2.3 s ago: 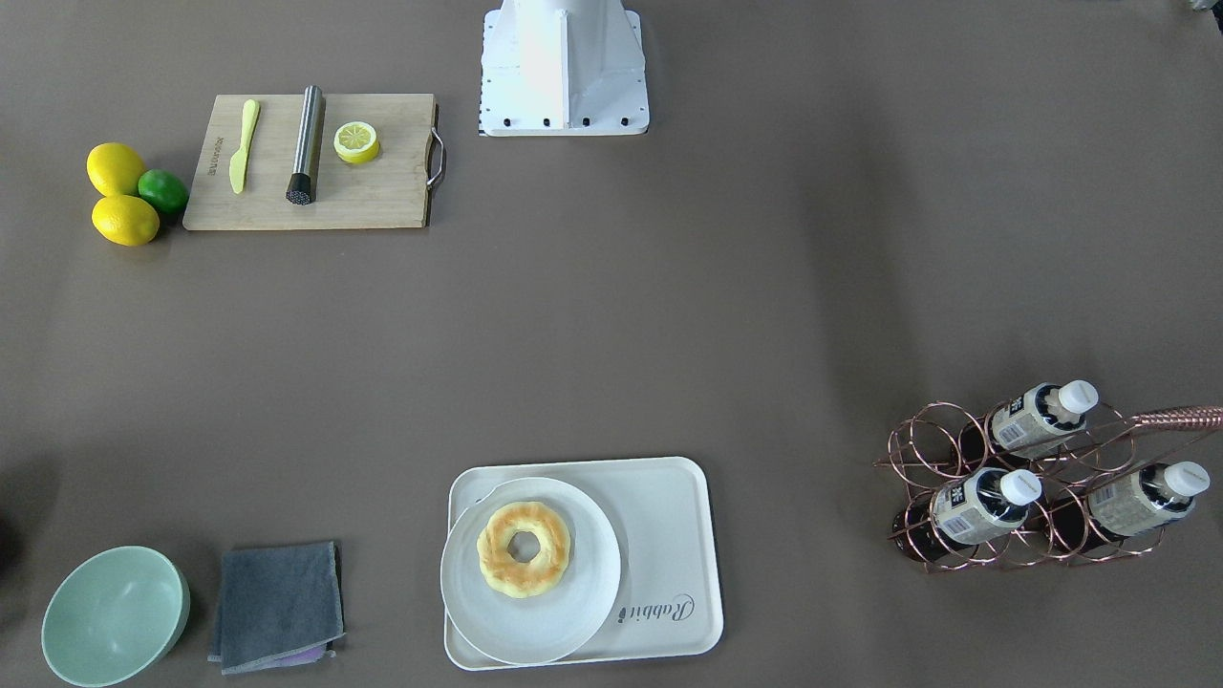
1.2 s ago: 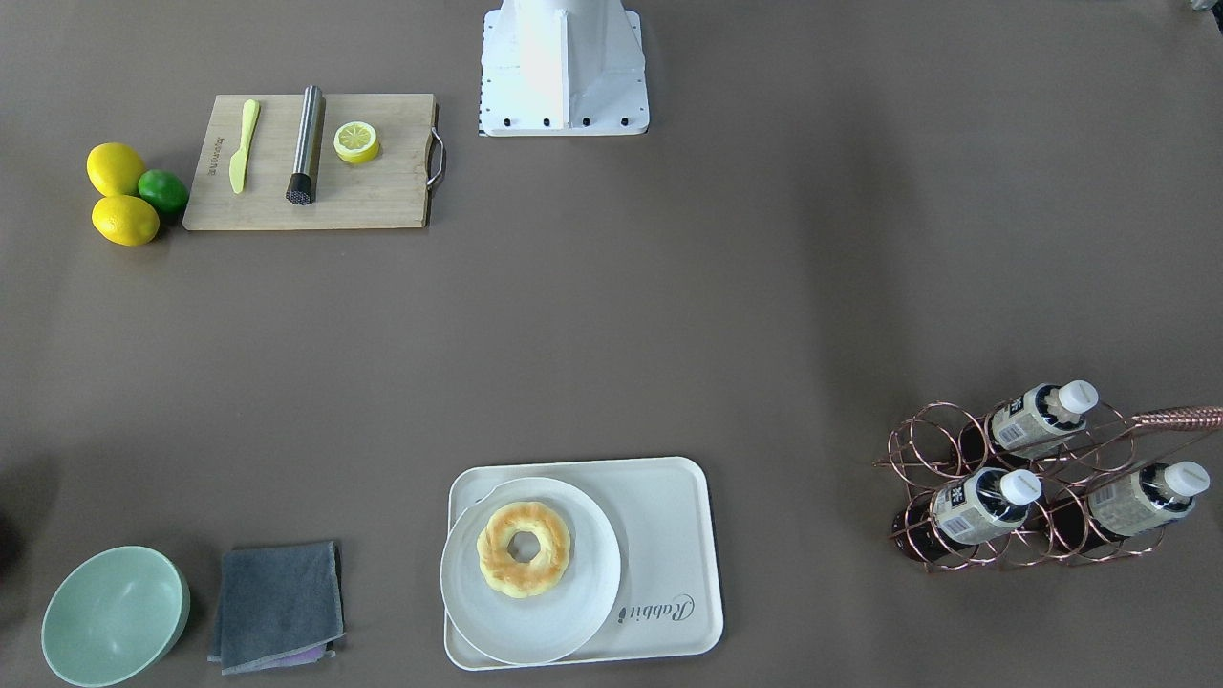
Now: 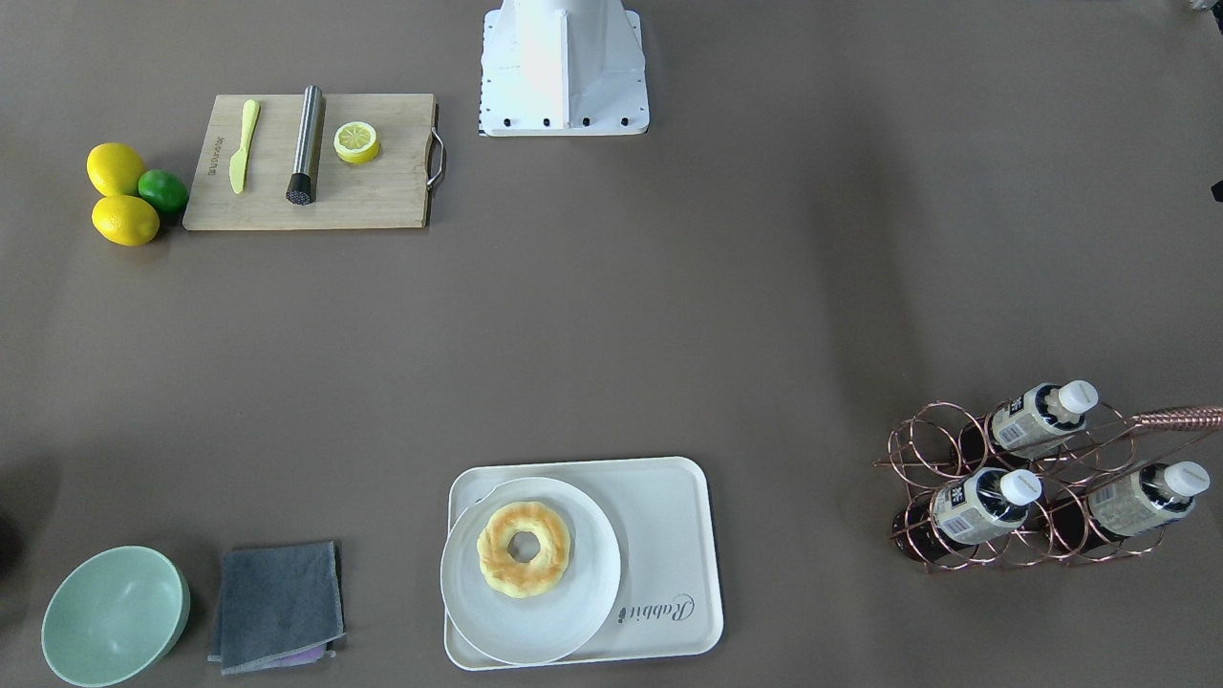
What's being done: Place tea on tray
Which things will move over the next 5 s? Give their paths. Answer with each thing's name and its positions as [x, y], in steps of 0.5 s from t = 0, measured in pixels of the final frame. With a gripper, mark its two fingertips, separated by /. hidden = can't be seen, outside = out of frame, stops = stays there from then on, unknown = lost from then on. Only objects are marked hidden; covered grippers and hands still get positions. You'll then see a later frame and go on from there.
robot's left gripper: outside/[1219, 198] outside outside outside/[1172, 284] [1187, 350]/[1100, 339] [1141, 393]/[1054, 385] [1132, 424]/[1048, 416] [1121, 428]/[1047, 418] [1118, 422]/[1047, 412] [1109, 417]/[1054, 409] [1096, 410]/[1065, 405]

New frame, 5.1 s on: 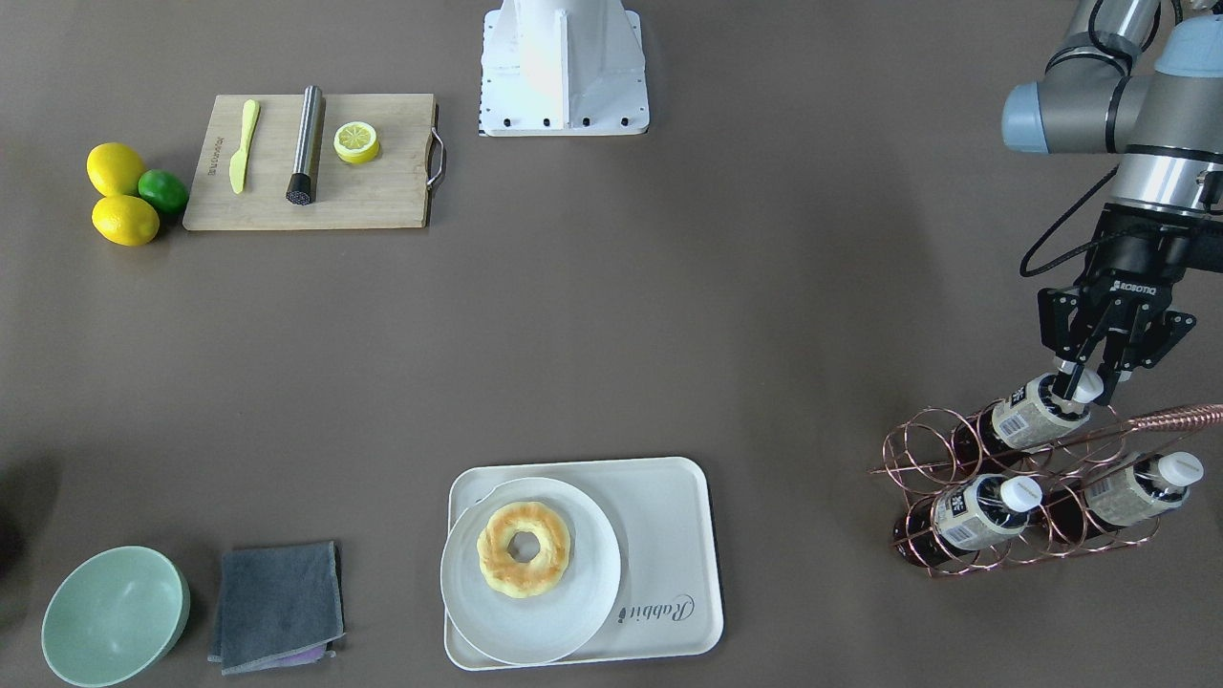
tea bottle with white cap: [1022, 420] [1044, 390] [1067, 360] [977, 330] [806, 300] [636, 269] [600, 265] [580, 264] [576, 267] [576, 272] [577, 277]
robot's left gripper: [1098, 407]/[1067, 402] [1119, 393]/[1087, 388] [1188, 349]/[1152, 341] [1082, 281]/[1044, 271] [831, 251]/[796, 238] [644, 235]/[614, 224] [585, 217]/[558, 208] [582, 225]/[555, 217] [579, 236]/[553, 228] [590, 234]/[541, 218] [651, 228]/[570, 197]
robot's right gripper: outside outside outside outside outside outside [5, 278]/outside [6, 277]/outside [5, 277]/outside [6, 278]/outside [39, 276]/outside

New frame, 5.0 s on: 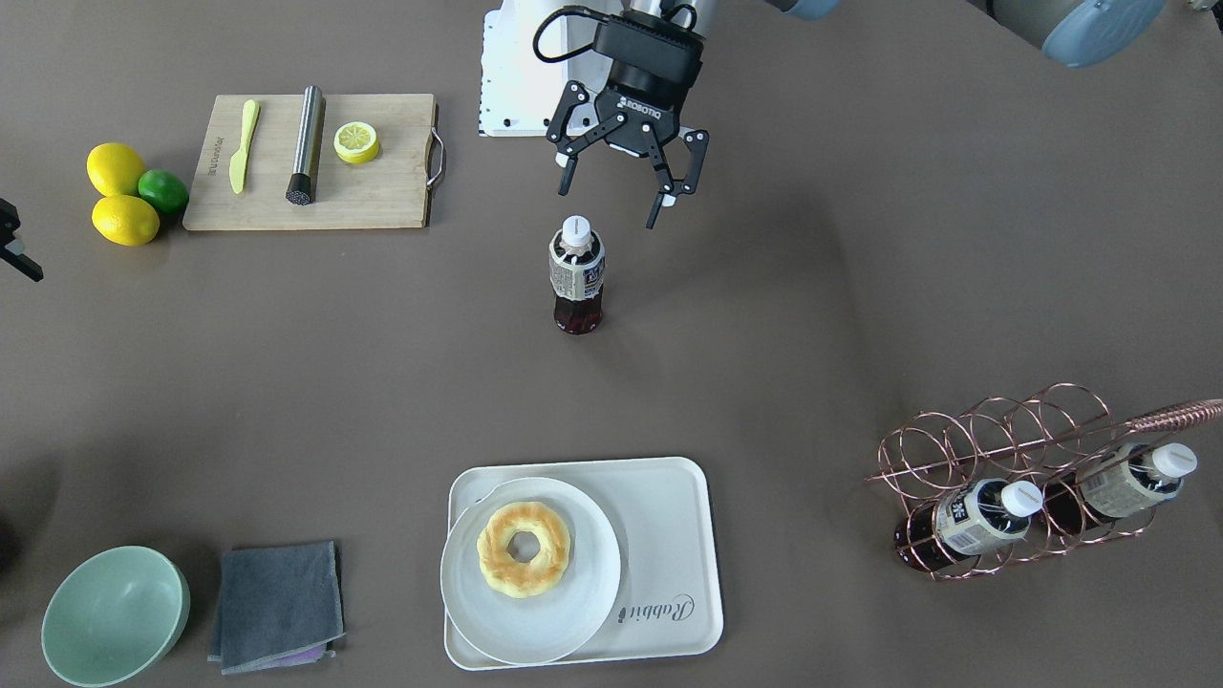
tea bottle with white cap: [577, 277] [577, 277] [577, 277] [577, 277] [577, 277] [577, 277] [577, 277] [580, 277] [588, 301] [603, 352] [624, 414]
robot's left gripper: [645, 226]/[565, 194] [828, 271]/[745, 241] [1040, 252]/[962, 224] [1139, 237]/[1065, 213] [1183, 243]/[1109, 221] [1212, 240]/[1139, 222] [1216, 240]/[1141, 222] [1216, 241]/[1141, 223] [1216, 240]/[1141, 221] [1218, 238]/[1143, 220] outside/[1155, 218]
robot's right gripper: [34, 276]/outside [194, 261]/[110, 322] [402, 214]/[326, 271] [546, 194]/[471, 240] [598, 189]/[526, 223] [611, 215]/[540, 242] [602, 234]/[543, 256] [598, 241]/[567, 252] [604, 245]/[576, 255] [626, 314]/[592, 325] [694, 441]/[659, 451]

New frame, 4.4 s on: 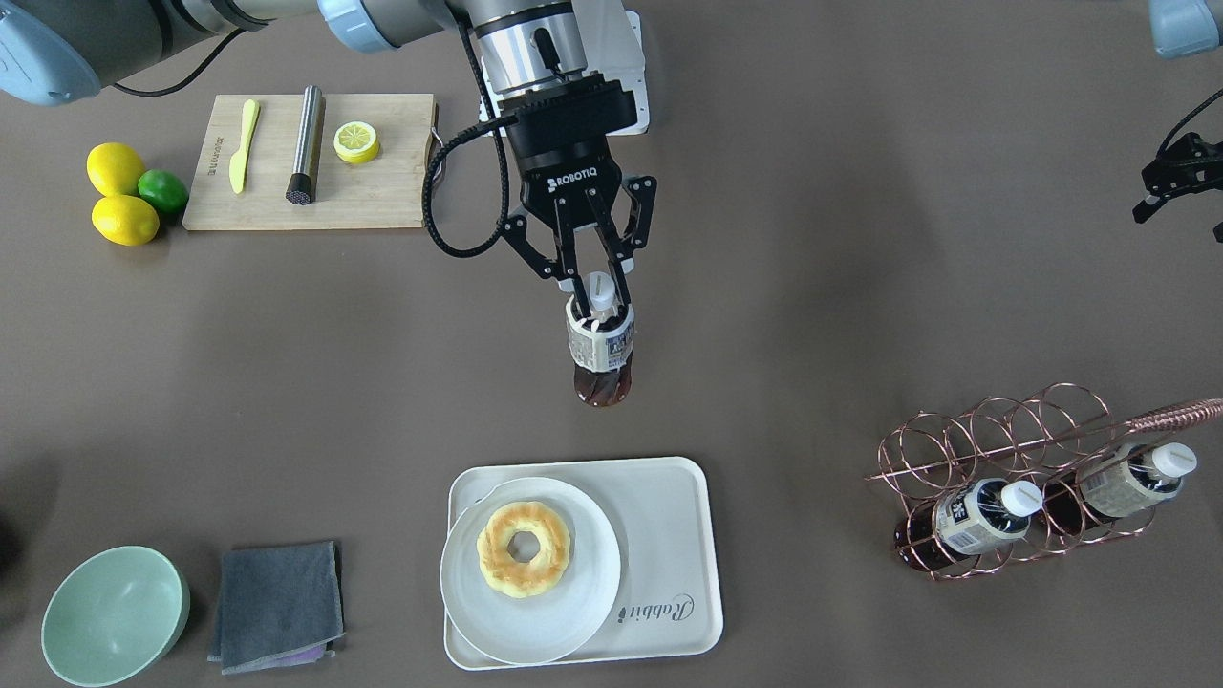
tea bottle with white cap: [600, 344] [621, 406] [643, 468] [656, 511] stops
robot's left gripper: [1217, 239]/[1142, 220] outside/[1153, 218] outside/[1157, 217] outside/[1157, 217] outside/[1157, 217] outside/[1158, 216] outside/[1169, 206] outside outside outside outside
robot's right gripper: [618, 299]/[586, 310] [689, 430]/[655, 439] [703, 487]/[670, 497] [692, 500]/[660, 508] [691, 499]/[658, 508] [726, 472]/[636, 497] [657, 464]/[564, 488] [426, 449]/[337, 451] [199, 369]/[109, 368] [69, 325]/outside outside

